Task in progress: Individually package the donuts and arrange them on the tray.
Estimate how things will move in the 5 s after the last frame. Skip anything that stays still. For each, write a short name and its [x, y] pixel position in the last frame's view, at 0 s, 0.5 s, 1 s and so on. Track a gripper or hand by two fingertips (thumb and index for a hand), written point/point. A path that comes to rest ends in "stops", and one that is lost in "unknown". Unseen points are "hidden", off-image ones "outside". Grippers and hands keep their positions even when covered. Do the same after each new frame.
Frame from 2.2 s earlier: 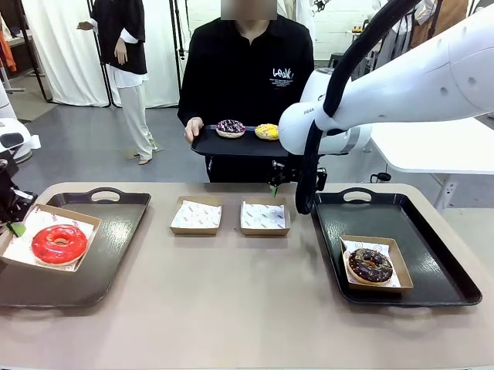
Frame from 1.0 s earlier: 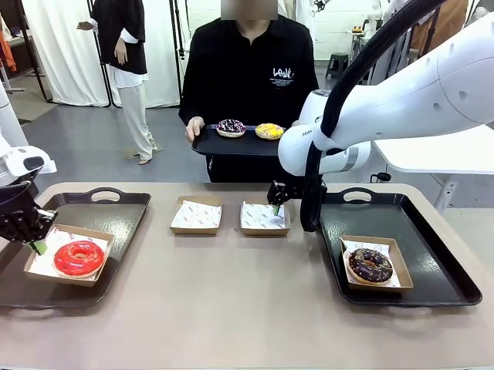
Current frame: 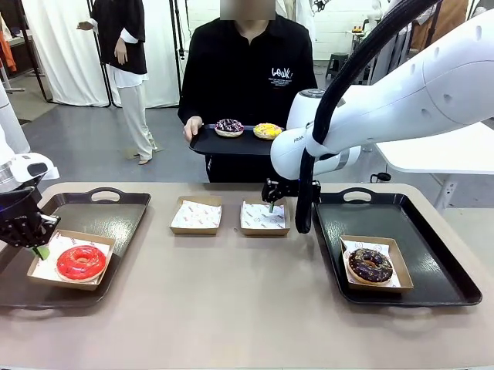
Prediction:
paper-lined cardboard box: [265, 217] [265, 217] [265, 217] [266, 217] [267, 217] [268, 187] [268, 149] [265, 138] [266, 146] [272, 153] [270, 153]
yellow sprinkled donut: [268, 131] [268, 131] [268, 132] [268, 132] [269, 132] [269, 132] [268, 133] [266, 134] [265, 134] [265, 134] [258, 120]
hand on the left: [194, 133]/[189, 141] [194, 133]/[189, 141] [194, 133]/[189, 141] [195, 134]/[189, 141] [195, 134]/[190, 142] [194, 134]/[189, 144] [193, 133]/[188, 147] [223, 127]/[234, 132] [249, 127]/[271, 126] [258, 136]/[281, 133] [251, 124]/[274, 120]
robot's left gripper: [44, 258]/[44, 258] [49, 259]/[49, 259] [62, 258]/[37, 258] [65, 256]/[30, 256] [65, 255]/[28, 256] [60, 231]/[27, 245] outside outside stops
robot's right gripper: [302, 211]/[272, 210] [304, 211]/[274, 210] [293, 214]/[284, 214] [289, 214]/[288, 214] [288, 214]/[288, 214] [285, 195]/[285, 195] [292, 135]/[292, 135] [288, 134]/[287, 134] [291, 143]/[291, 143] [296, 149]/[295, 149] [295, 148]/[295, 148]

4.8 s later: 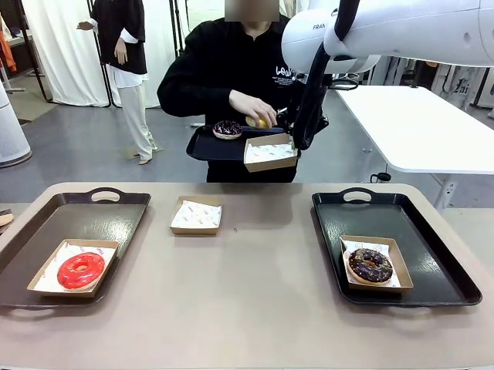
paper-lined cardboard box: [270, 153] [270, 153] [271, 153] [271, 155] [271, 155] [288, 158] [339, 178] [363, 192] stops
yellow sprinkled donut: [260, 121] [255, 118] [269, 150] [269, 153] [269, 153] [285, 157] [333, 179] [356, 194] stops
dark donut with white and pink topping: [227, 129] [229, 129] [230, 131] [232, 133] [230, 134] [223, 135] [217, 137] [218, 137] [224, 134] stops
small black serving tray: [243, 144] [245, 143] [249, 144] [250, 146] [247, 147] [240, 148] [234, 150] [236, 149] [241, 146] stops
hand on the left: [256, 126]/[276, 124] [242, 123]/[272, 115] [251, 156]/[283, 147] [224, 144]/[251, 130] [204, 140]/[213, 135] [189, 144]/[183, 148] [183, 147]/[176, 151] [185, 146]/[178, 149] [191, 143]/[184, 146] stops
hand on the right: outside outside outside [305, 140]/[310, 146] outside outside [286, 144]/[293, 147] [288, 143]/[295, 148] [293, 141]/[300, 146] stops
robot's left gripper: outside outside outside outside outside outside [48, 139]/[24, 170] [115, 162]/[80, 177] [134, 171]/[99, 180] [132, 169]/[97, 179] [137, 171]/[102, 179]
robot's right gripper: [295, 148]/[295, 148] [295, 148]/[295, 148] [295, 148]/[295, 148] [295, 148]/[295, 148] [295, 148]/[295, 148] [308, 150]/[307, 150] [373, 174]/[372, 174] [387, 188]/[387, 188] stops

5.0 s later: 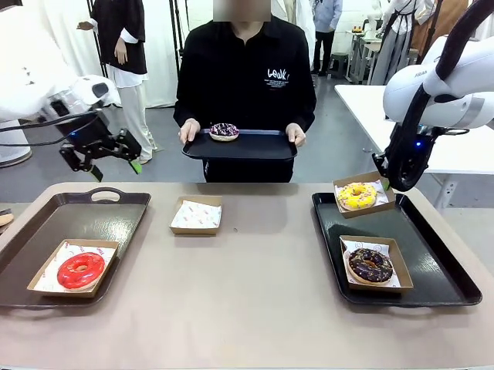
paper-lined cardboard box: [364, 194] [364, 194] [364, 194] [364, 195] [358, 205] [356, 208] [354, 209] [352, 209] [351, 208] [353, 212] [353, 212]
yellow sprinkled donut: [357, 196] [357, 196] [357, 196] [356, 197] [352, 207] [350, 210] stops
robot's left gripper: [137, 171]/[102, 179] [173, 175]/[139, 175] [188, 185]/[155, 185] [186, 182]/[153, 182] [186, 189]/[153, 188] [187, 199]/[156, 198] [187, 206]/[156, 206] [187, 207]/[157, 207] [178, 211]/[170, 211] [175, 214]/[174, 214] [175, 214]/[174, 214]
robot's right gripper: [387, 188]/[386, 188] [387, 188]/[386, 188] [387, 188]/[386, 188] [386, 188]/[386, 188] [381, 197]/[381, 197] [378, 200]/[378, 200] [376, 202]/[376, 202] [374, 201]/[374, 201] [380, 202]/[367, 201] [381, 202]/[364, 201] [389, 199]/[357, 198]

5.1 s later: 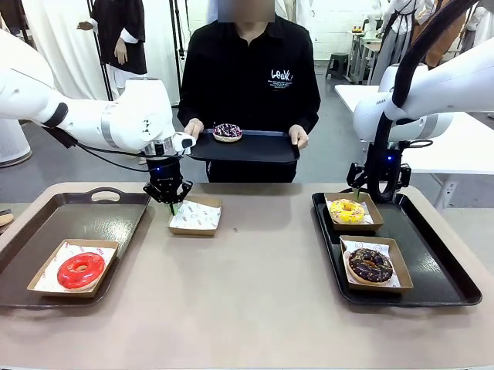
paper-lined cardboard box: [195, 216] [195, 210] [189, 179] [184, 157] [183, 158] [183, 158] [183, 159] [184, 162] [183, 160] [168, 155] [97, 167]
dark donut with white and pink topping: [227, 133] [227, 133] [227, 132] [227, 131] [226, 130] [220, 126] [198, 146] [185, 162] [188, 166] [173, 159] [104, 172]
small black serving tray: [243, 146] [243, 147] [243, 147] [243, 147] [243, 147] [243, 146] [244, 146] [244, 147] [243, 149] [233, 153] [227, 157]
hand on the left: [194, 139]/[188, 143] [194, 139]/[188, 143] [196, 136]/[193, 138] [204, 129]/[218, 121] [218, 133]/[241, 131] [211, 128]/[237, 127] [183, 147]/[219, 144] [165, 164]/[206, 161] [177, 126]/[189, 126] [183, 138]/[174, 143] [176, 148]/[169, 152]
hand on the right: [294, 143]/[302, 147] [294, 144]/[302, 148] [294, 145]/[301, 149] [293, 145]/[300, 149] [294, 144]/[300, 148] [294, 144]/[300, 148] [294, 143]/[300, 147] [293, 144]/[299, 147] [292, 146]/[298, 149] [283, 150]/[289, 152] [279, 153]/[286, 156]
robot's left gripper: [175, 214]/[174, 214] [175, 211]/[175, 211] [164, 170]/[164, 170] [158, 151]/[158, 151] [158, 152]/[158, 152] [158, 152]/[158, 152] [158, 152]/[158, 152] [158, 152]/[158, 152] [158, 152]/[158, 152] [143, 146]/[143, 146] [61, 156]/[61, 156]
robot's right gripper: [390, 199]/[357, 198] [390, 200]/[359, 196] [441, 202]/[415, 183] [491, 204]/[485, 172] outside outside stops

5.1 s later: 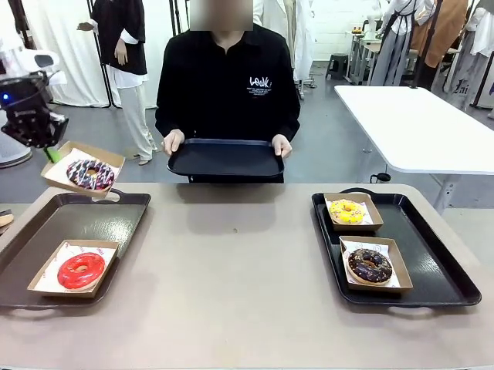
paper-lined cardboard box: [83, 170] [93, 197] [100, 206] [100, 206] [100, 208] [101, 211] stops
dark donut with white and pink topping: [90, 175] [101, 203] [106, 211] [105, 211] [105, 213] stops
small black serving tray: [226, 158] [229, 153] [259, 148] [303, 133] [324, 121] [348, 118] [381, 120] [400, 128] [415, 138] [419, 141] [419, 141]
hand on the left: [174, 150]/[168, 154] [176, 146]/[170, 153] [206, 148]/[202, 156] [263, 145]/[252, 149] [308, 134]/[297, 139] [351, 132]/[343, 136] [398, 134]/[389, 139] [415, 142]/[410, 147] [427, 150]/[428, 156] [425, 151]/[426, 157] [421, 152]/[424, 158]
hand on the right: [278, 153]/[285, 156] [280, 149]/[287, 151] [300, 138]/[306, 140] [323, 119]/[328, 120] [327, 106]/[332, 108] [336, 104]/[342, 104] [355, 106]/[362, 103] [373, 113]/[378, 112] [388, 122]/[392, 119] stops
robot's left gripper: [55, 163]/[55, 163] [69, 191]/[69, 191] [74, 199]/[74, 199] [74, 199]/[74, 199] [75, 201]/[75, 201] [83, 203]/[69, 203] [85, 200]/[66, 201] [88, 199]/[64, 201] [61, 176]/[42, 188] outside outside

